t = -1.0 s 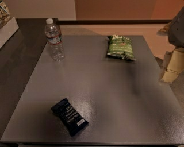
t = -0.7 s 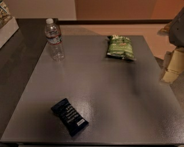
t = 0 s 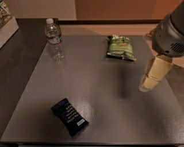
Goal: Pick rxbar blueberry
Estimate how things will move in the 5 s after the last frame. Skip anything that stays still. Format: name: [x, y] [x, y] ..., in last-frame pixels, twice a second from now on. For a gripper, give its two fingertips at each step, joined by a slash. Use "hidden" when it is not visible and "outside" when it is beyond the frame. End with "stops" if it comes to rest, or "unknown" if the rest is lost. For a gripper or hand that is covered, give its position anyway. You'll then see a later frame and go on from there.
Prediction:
robot gripper: [144, 89]/[145, 37] [122, 97]/[130, 47] [104, 105]/[117, 56] [93, 114]/[105, 64] [82, 123]/[95, 71] [74, 131]/[83, 77] [68, 137]/[74, 81] [67, 140]/[71, 84] [66, 141]/[70, 85] [64, 143]/[70, 84] [64, 143]/[72, 84]

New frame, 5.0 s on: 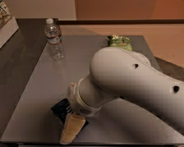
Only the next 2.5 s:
dark blue rxbar: [70, 117] [70, 117] [69, 116] [68, 115] [66, 110] [64, 108]
robot gripper: [64, 143]/[72, 84] [66, 142]/[74, 85] [66, 137]/[73, 90] [65, 129]/[70, 98] [66, 116]/[67, 102] [64, 113]/[65, 103]

